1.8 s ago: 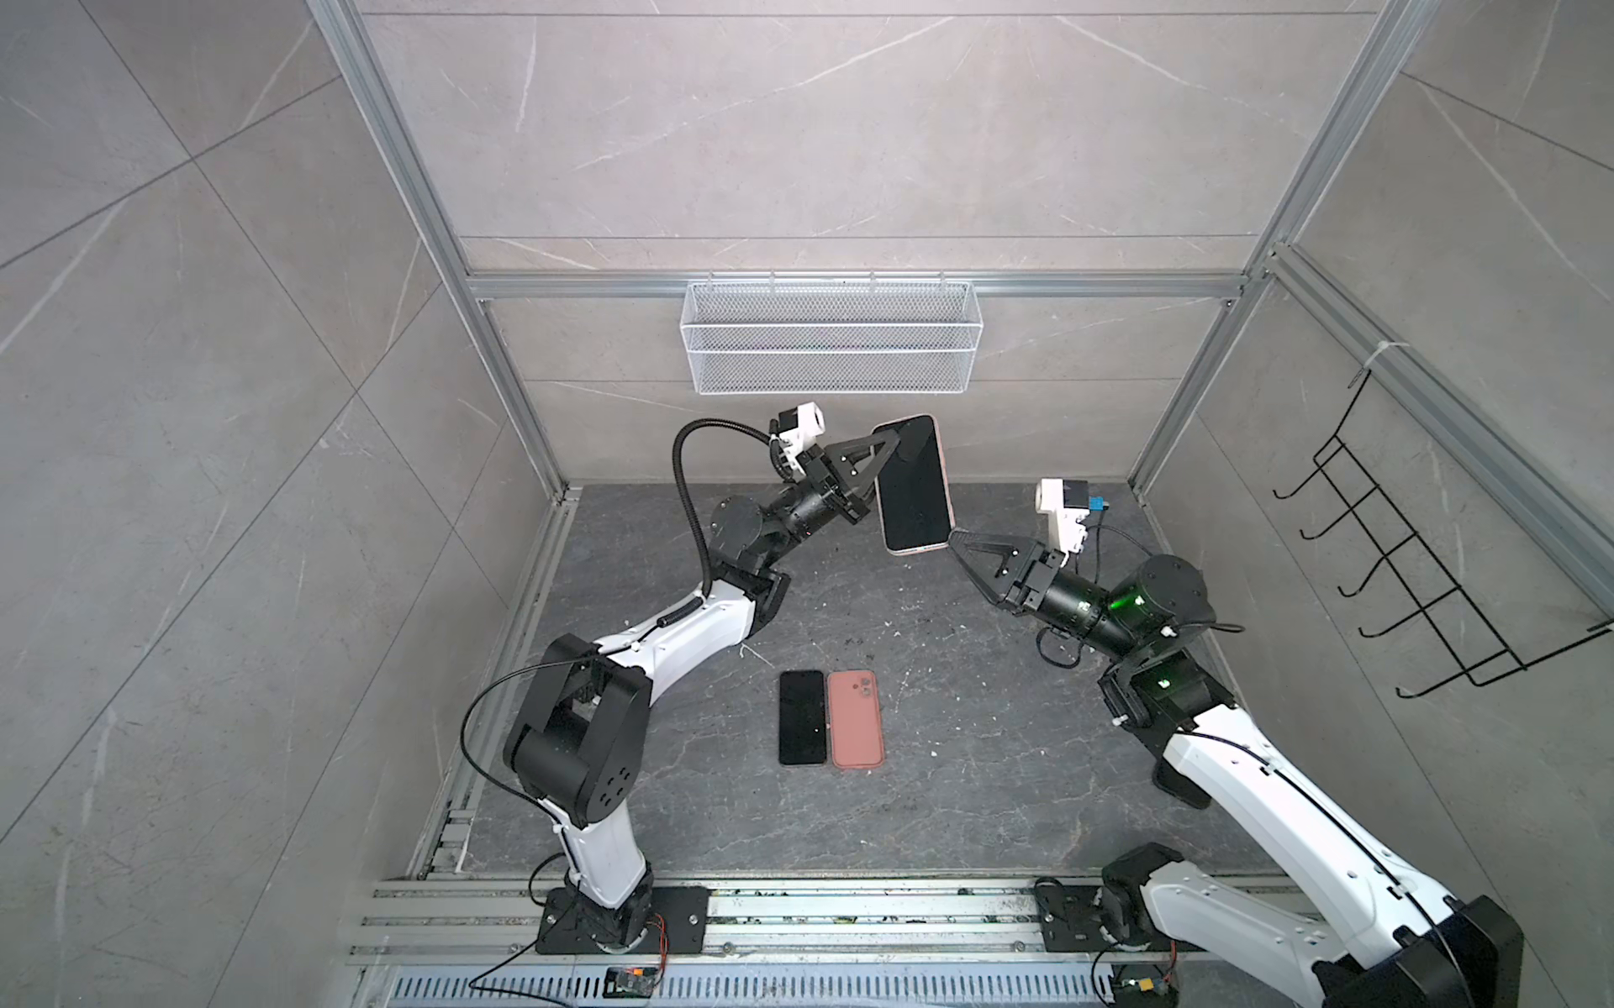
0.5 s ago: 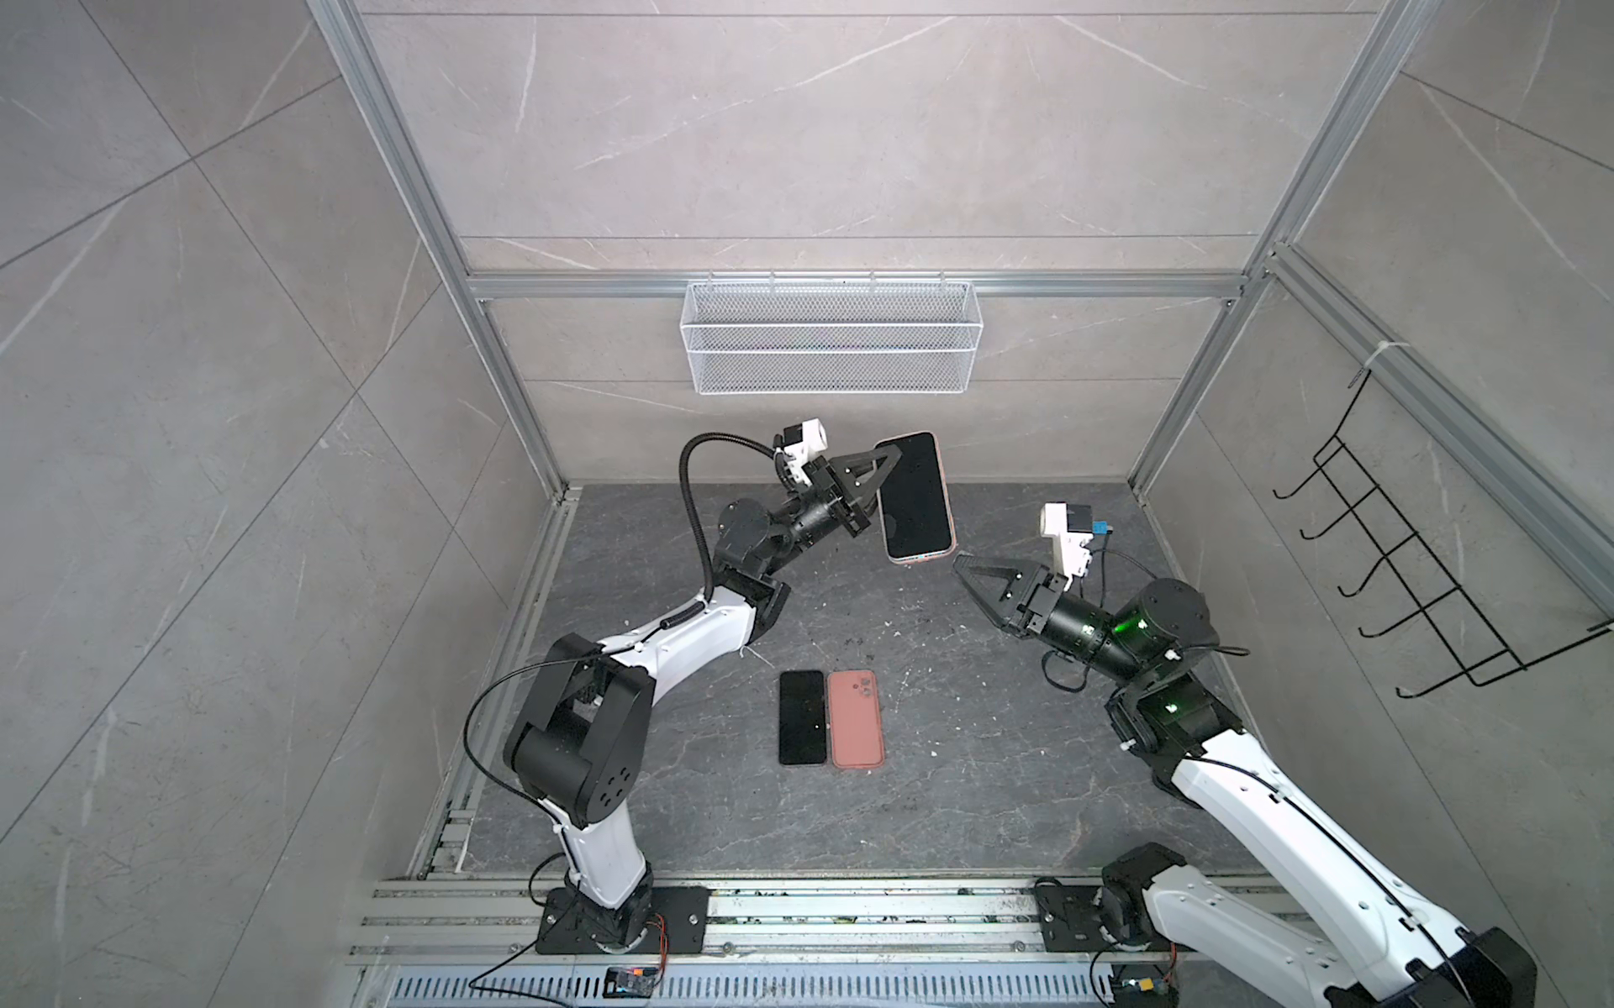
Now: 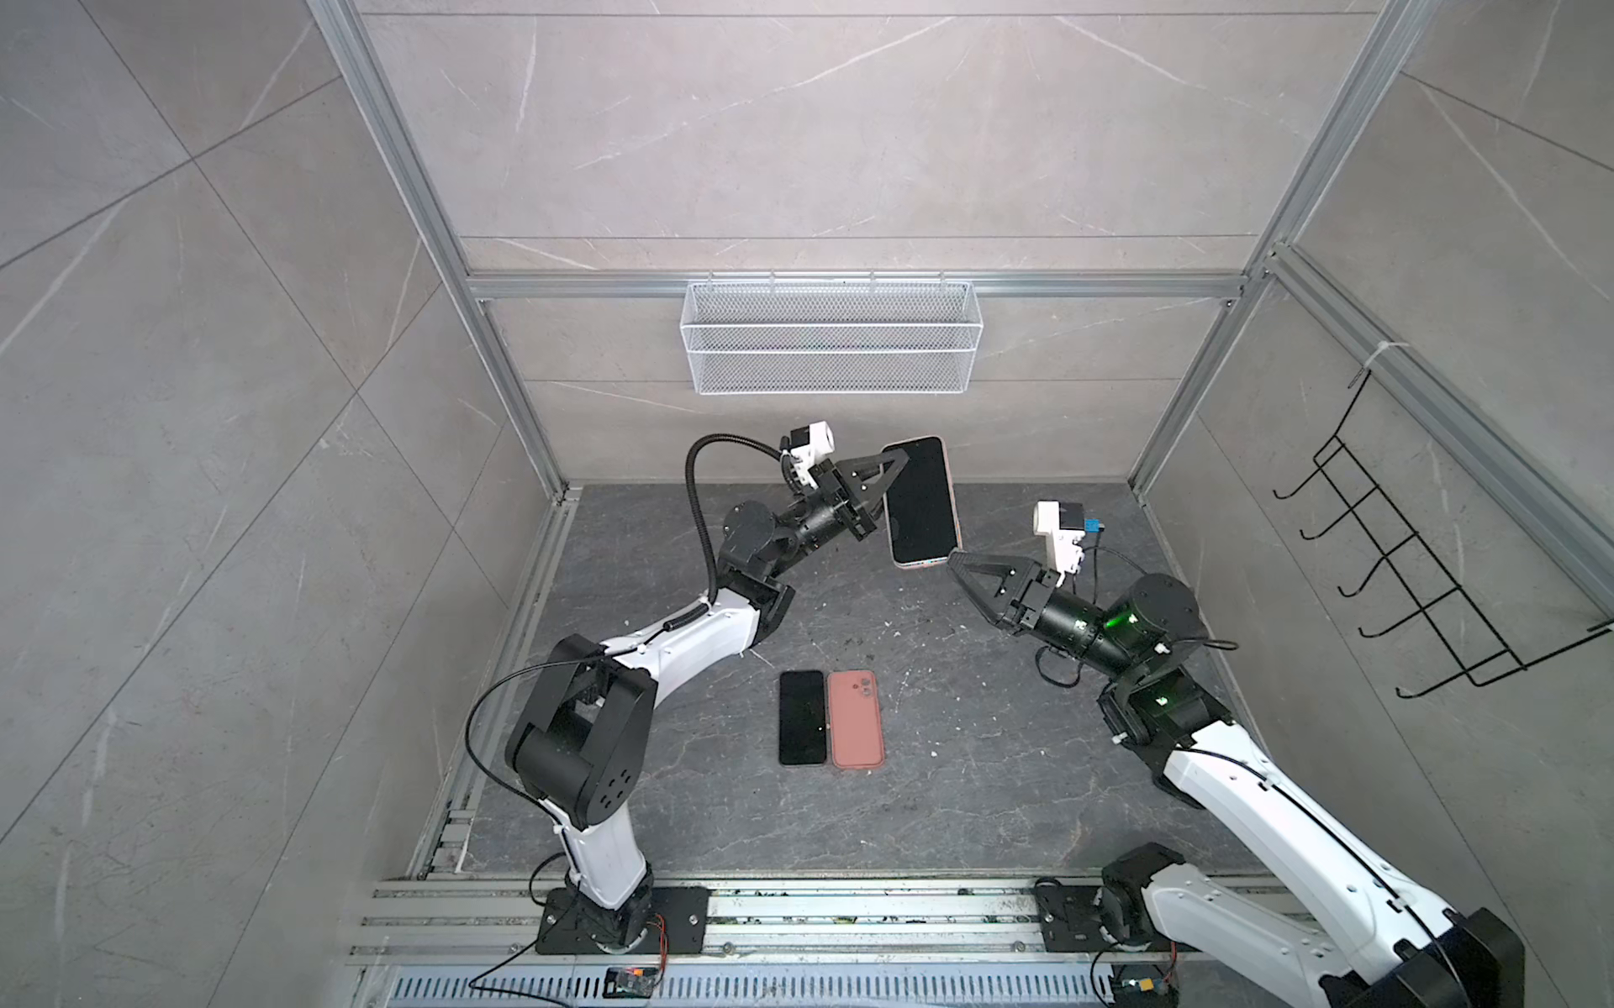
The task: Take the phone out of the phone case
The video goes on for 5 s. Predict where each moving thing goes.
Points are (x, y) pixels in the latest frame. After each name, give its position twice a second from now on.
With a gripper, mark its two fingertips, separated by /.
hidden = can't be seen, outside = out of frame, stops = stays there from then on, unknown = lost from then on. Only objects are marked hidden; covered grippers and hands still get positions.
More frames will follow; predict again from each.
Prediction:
black-screen smartphone: (920, 501) (920, 501) (923, 501) (923, 499) (923, 499) (923, 499) (921, 499) (918, 497) (925, 514) (933, 541) (943, 585)
pink phone case: (920, 501) (920, 501) (923, 501) (923, 501) (923, 501) (923, 501) (921, 501) (918, 499) (925, 515) (933, 546) (946, 590)
robot's left gripper: (908, 459)/(907, 456) (909, 459)/(907, 456) (909, 460)/(907, 456) (908, 459)/(907, 455) (909, 458)/(907, 455) (909, 459)/(908, 455) (908, 461)/(907, 458) (905, 460)/(904, 457) (921, 477)/(920, 474) (920, 498)/(919, 495) (925, 550)/(925, 531)
robot's right gripper: (950, 558)/(949, 564) (950, 560)/(948, 566) (950, 562)/(948, 568) (948, 568)/(948, 574) (950, 567)/(949, 574) (949, 565)/(948, 571) (945, 563)/(944, 570) (940, 561)/(939, 570) (935, 556)/(934, 565) (946, 562)/(946, 566) (961, 604)/(961, 607)

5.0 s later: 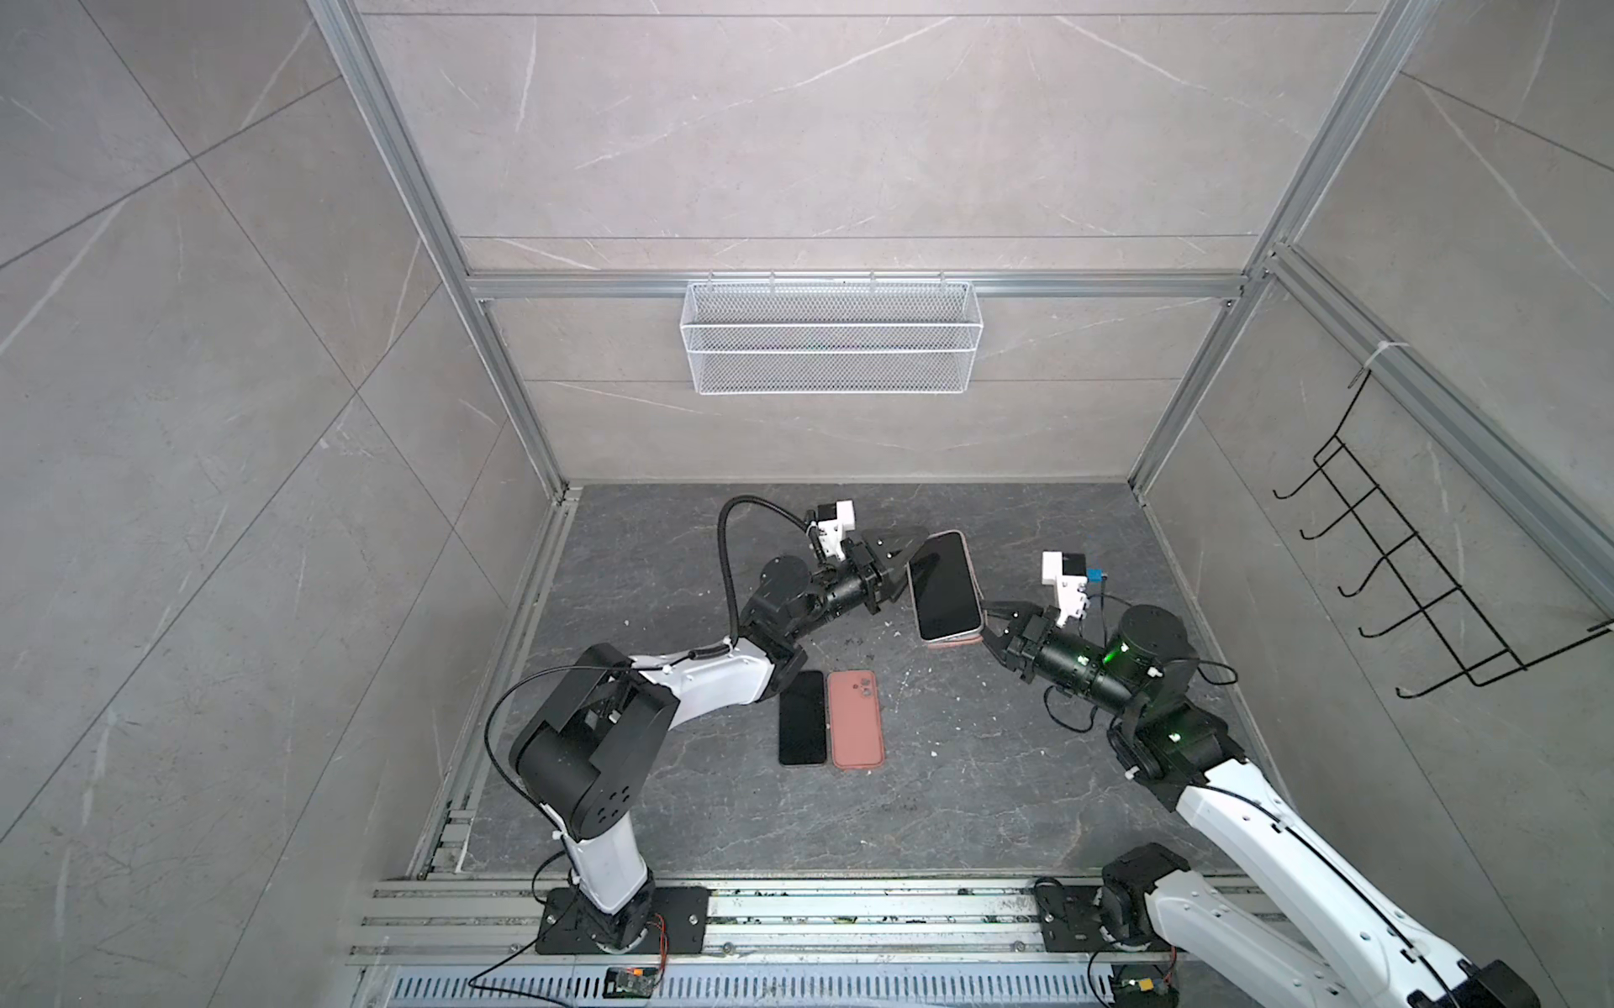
black-screen smartphone: (943, 585) (954, 649) (957, 687) (953, 702) (951, 709) (951, 713) hidden hidden hidden (925, 721) (922, 714)
pink phone case: (946, 590) (956, 656) (961, 694) (959, 707) (958, 712) (959, 714) (961, 716) (965, 722) (973, 729) (969, 721) (967, 716)
robot's left gripper: (925, 550)/(925, 531) (916, 613)/(934, 593) (941, 662)/(977, 667) (938, 697)/(978, 718) (948, 711)/(985, 737) (942, 717)/(977, 744) (948, 721)/(967, 736) (939, 723)/(944, 727) (923, 711)/(927, 715) (927, 725)/(930, 730) (924, 724)/(934, 743)
robot's right gripper: (961, 604)/(961, 607) (974, 672)/(976, 675) (972, 707)/(973, 710) (970, 719)/(972, 723) (968, 720)/(970, 723) (968, 720)/(970, 724) (968, 722)/(969, 726) (975, 736)/(977, 740) (997, 742)/(1001, 746) (1002, 748)/(1006, 751) (1005, 757)/(1009, 761)

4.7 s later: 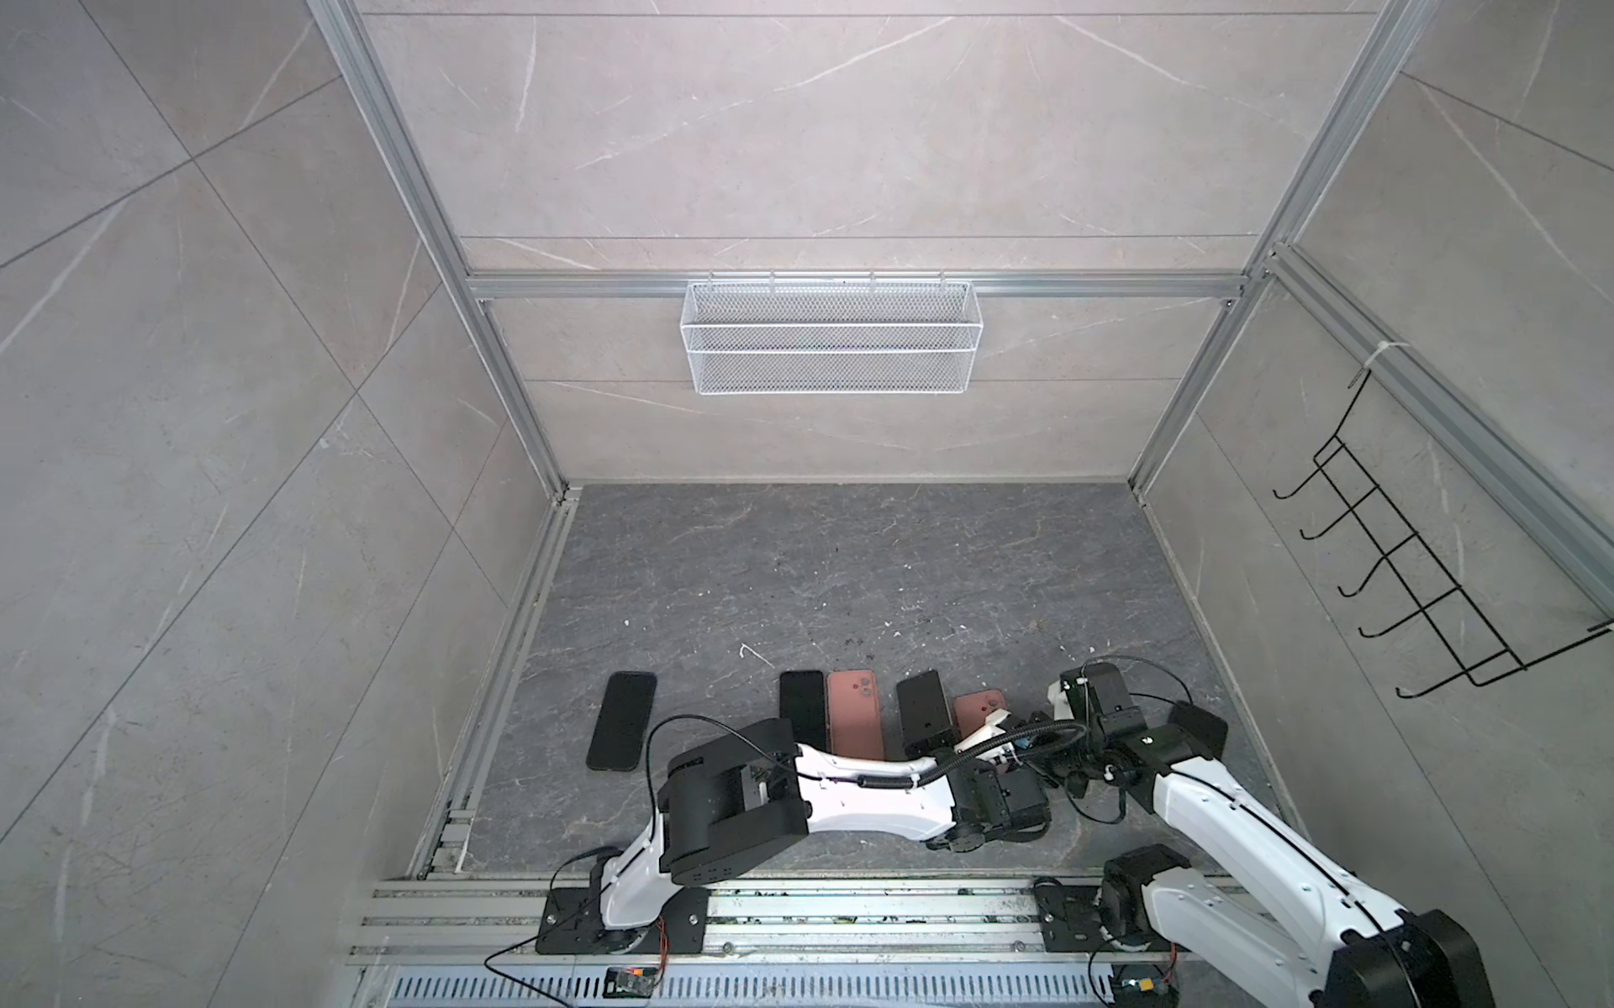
black-screen smartphone: (925, 716) (919, 713) (913, 710) (906, 707) (891, 704) (858, 714) stops
pink phone case: (968, 723) (967, 712) (965, 700) (960, 691) (936, 700) (906, 711) stops
black-screen smartphone: (802, 716) (802, 716) (802, 716) (802, 716) (794, 720) (755, 729) stops
pink phone case: (855, 718) (855, 718) (855, 718) (854, 718) (845, 720) (810, 729) stops
robot's left gripper: (926, 723)/(932, 734) (919, 723)/(934, 748) (904, 719)/(939, 764) (804, 701)/(859, 727) (755, 692)/(816, 702) (751, 692)/(812, 699) (754, 695)/(816, 701) (761, 699)/(822, 704) (804, 704)/(861, 713) stops
robot's right gripper: (1005, 753)/(1009, 756) (1002, 757)/(1006, 760) (992, 719)/(997, 722) (973, 705)/(977, 708) (951, 715)/(955, 718) (918, 732)/(922, 735) (899, 728)/(925, 743) (955, 713)/(1016, 733) (1145, 677)/(1208, 730) (1179, 719)/(1233, 778) (1173, 725)/(1219, 784)

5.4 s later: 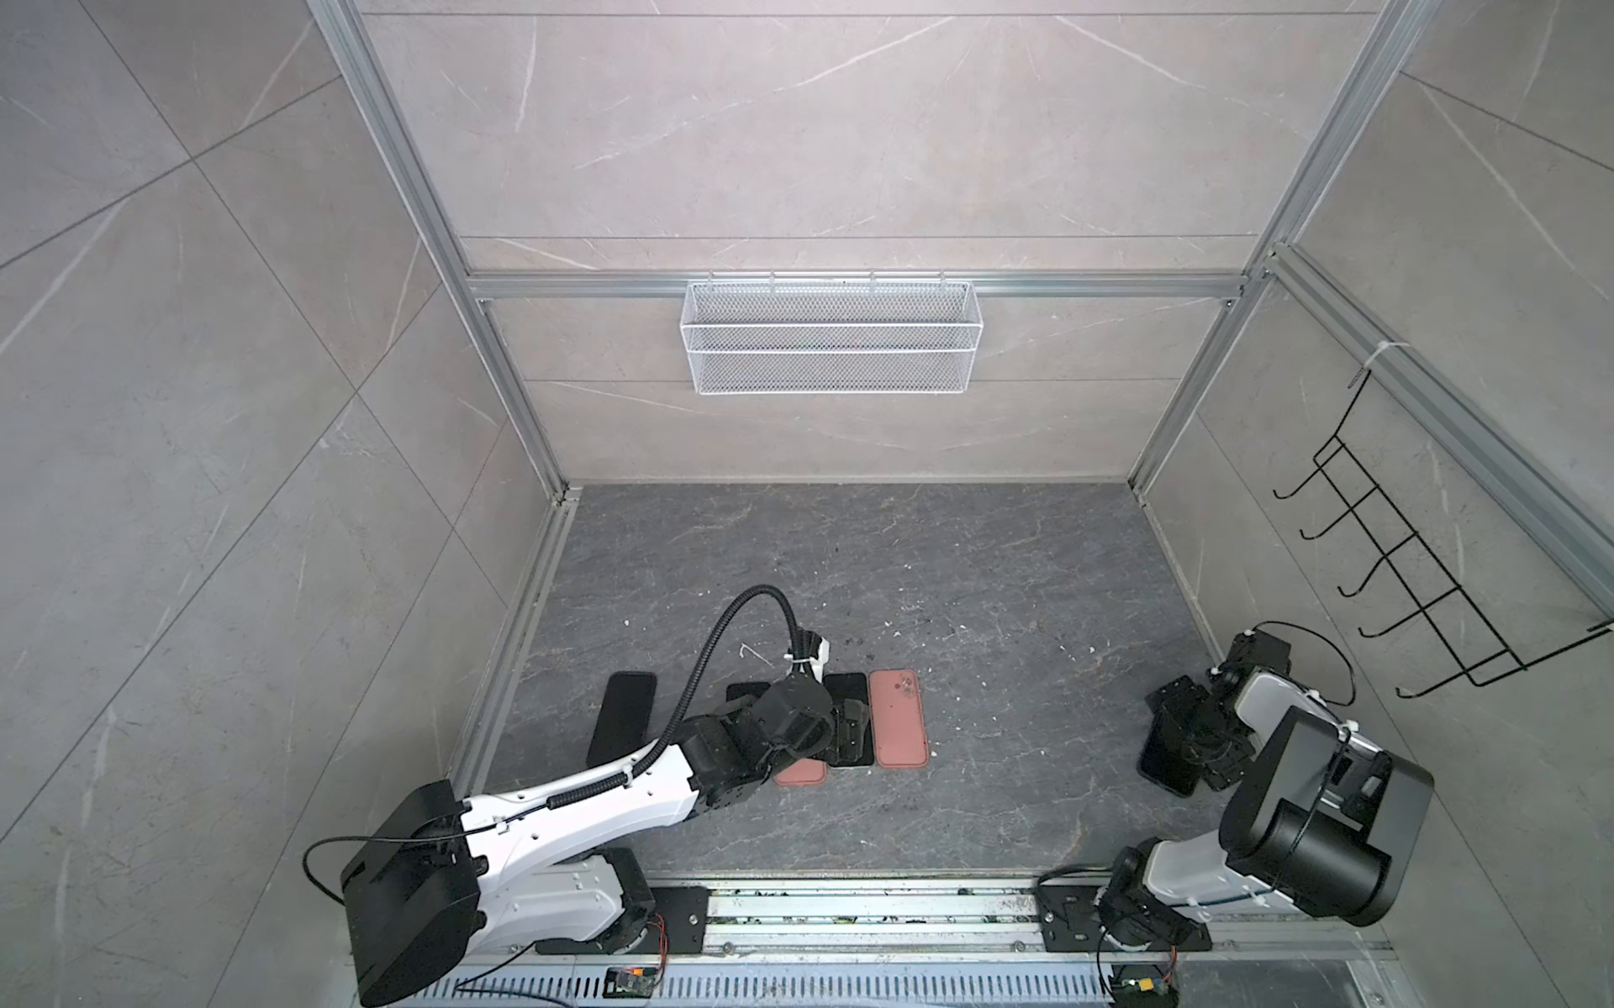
smartphone with black case: (1178, 743) (1155, 733) (1125, 717) (1077, 696) (1076, 696) (1075, 697) (1063, 694) (1004, 675) stops
robot's left gripper: (809, 704)/(865, 711) (811, 703)/(866, 711) (815, 702)/(871, 710) (814, 699)/(869, 706) (814, 700)/(869, 706) (813, 699)/(868, 706) (828, 694)/(880, 698) (885, 665)/(926, 656) (889, 659)/(933, 650) (864, 645)/(915, 642) (853, 639)/(905, 637)
robot's right gripper: (1157, 715)/(1202, 773) (1134, 706)/(1184, 761) (1111, 701)/(1147, 733) (1072, 695)/(1098, 714) (1044, 690)/(1096, 728) (1043, 705)/(1092, 733) (1032, 707)/(1077, 730) (978, 715)/(1003, 724) (977, 685)/(1032, 715) (977, 677)/(1034, 708) (973, 670)/(1030, 700)

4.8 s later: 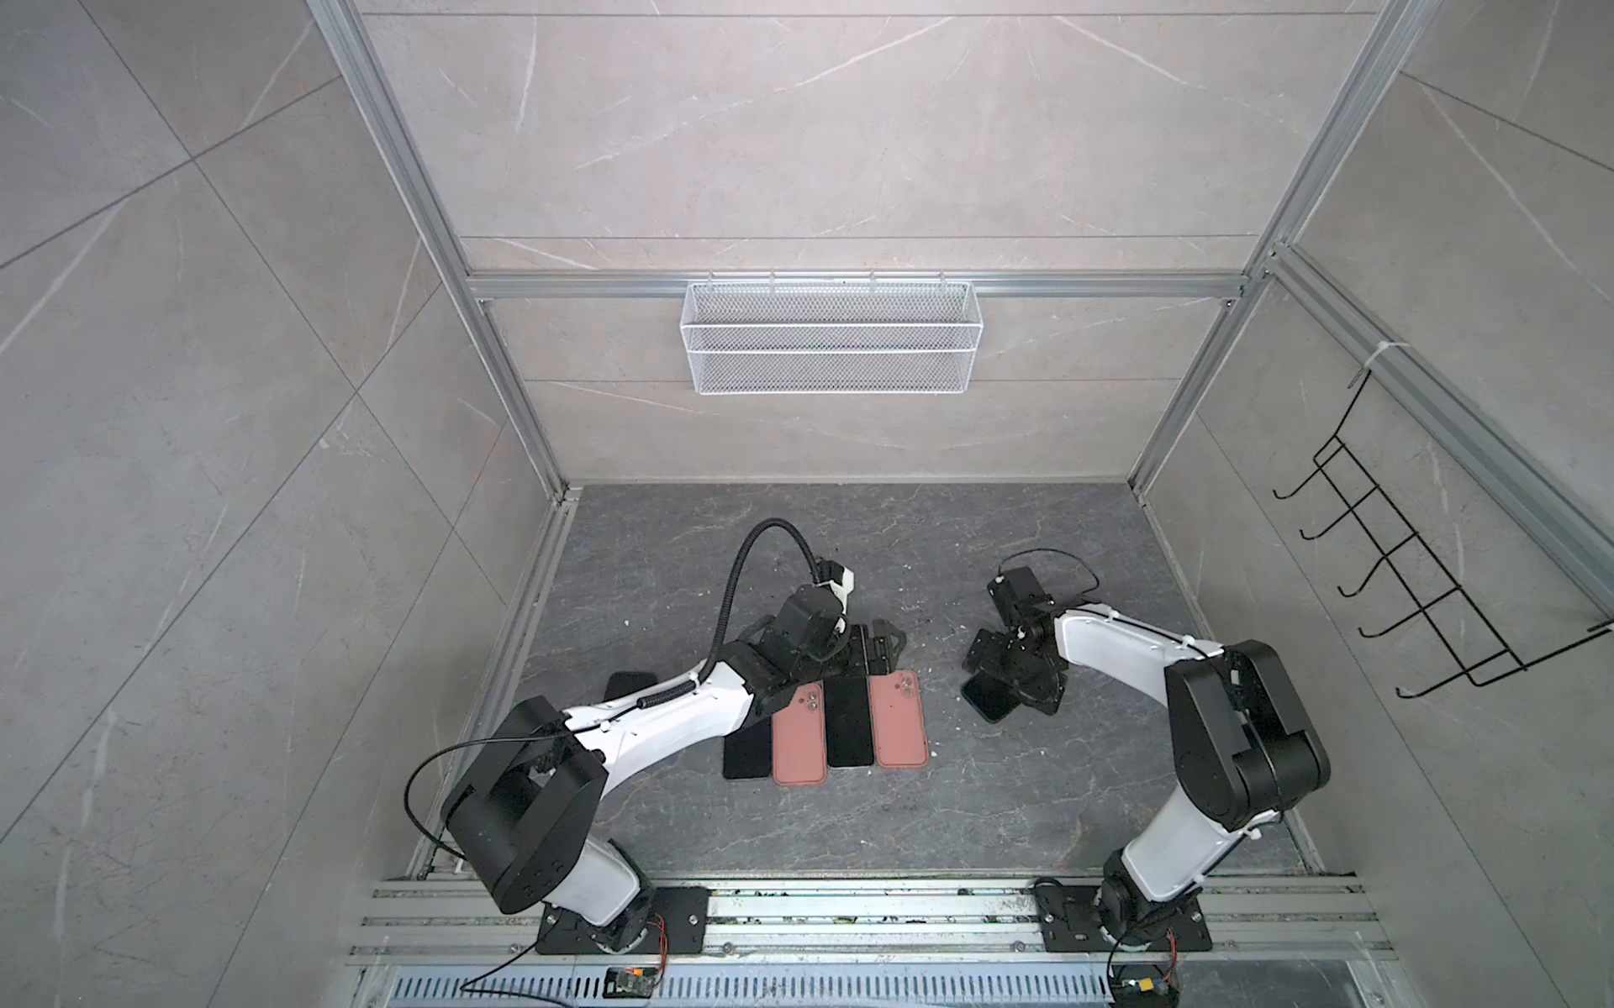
smartphone with black case: (1006, 683) (1000, 678) (987, 675) (963, 676) (962, 678) (966, 680) (967, 677) (954, 669) (945, 665) (937, 655) (906, 615)
robot's left gripper: (853, 643)/(904, 641) (860, 634)/(912, 632) (895, 631)/(942, 625) (915, 640)/(957, 629) (914, 611)/(960, 599) (902, 613)/(947, 602) (910, 630)/(953, 619) (928, 641)/(966, 629) (938, 643)/(952, 638) (938, 642)/(945, 639) (901, 578)/(904, 576)
robot's right gripper: (974, 671)/(1030, 702) (980, 675)/(1027, 698) (970, 678)/(1013, 694) (942, 680)/(988, 694) (933, 679)/(990, 697) (942, 685)/(991, 697) (944, 685)/(989, 697) (927, 674)/(968, 685) (920, 670)/(959, 682) (921, 671)/(958, 684) (931, 634)/(976, 653)

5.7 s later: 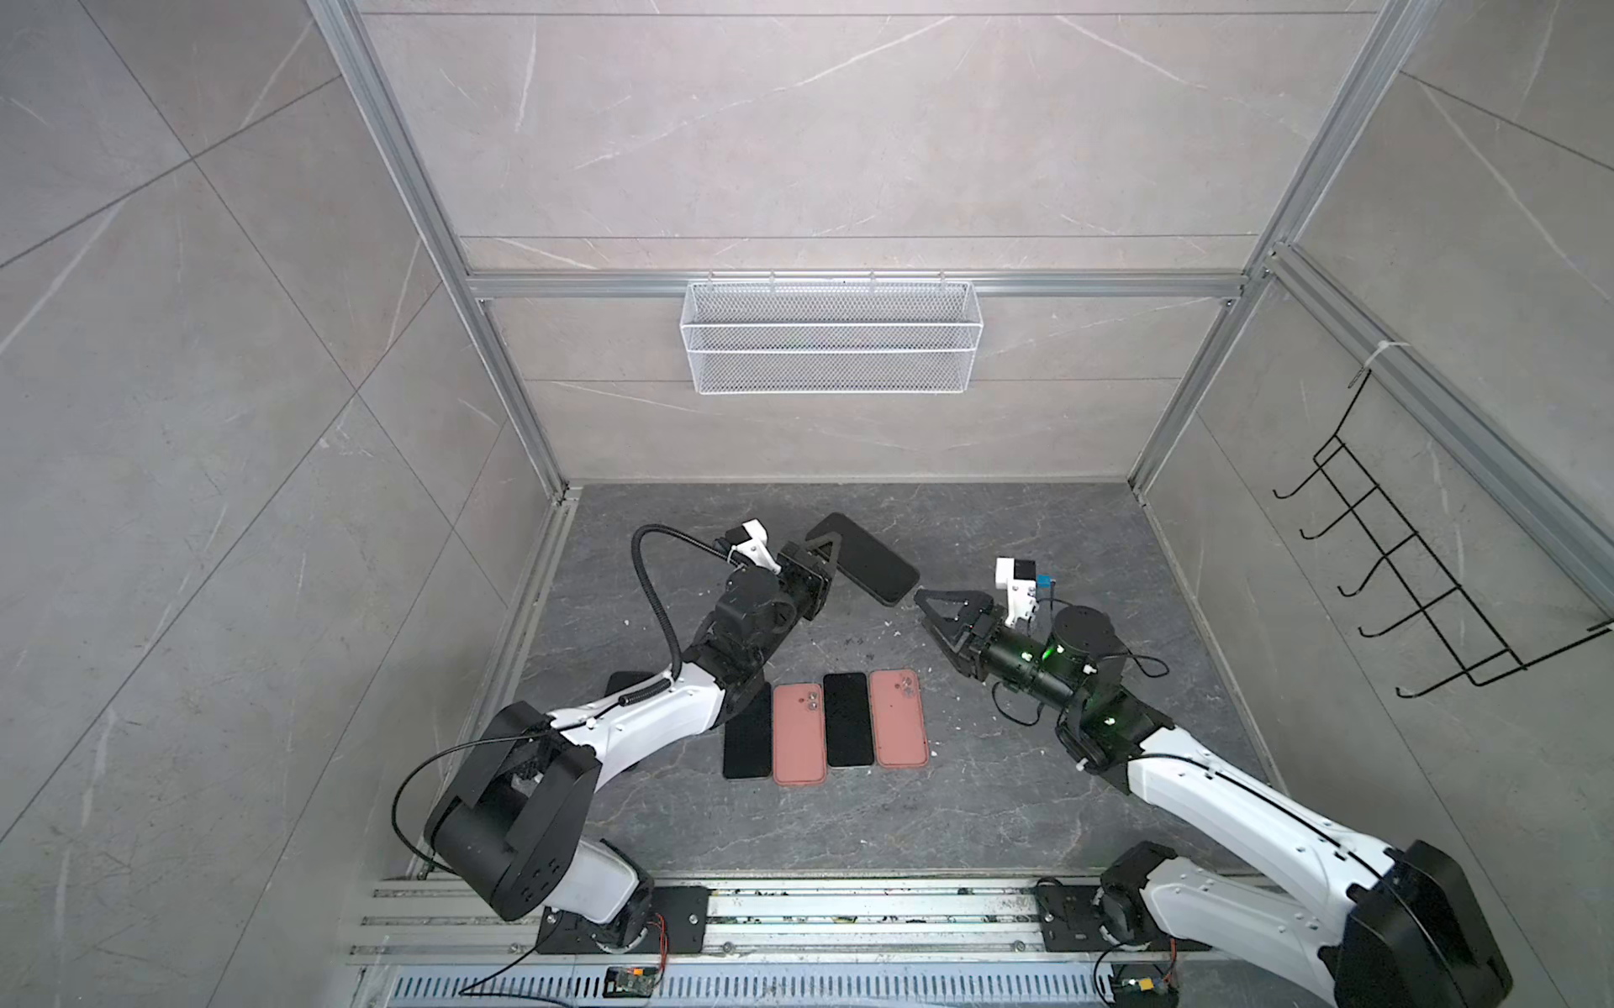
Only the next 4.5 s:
robot's right gripper: (917, 595)/(923, 618) (901, 588)/(902, 602) (898, 590)/(898, 598) (897, 595)/(897, 598) (906, 612)/(909, 613) (909, 636)/(920, 635) (891, 619)/(909, 620) stops

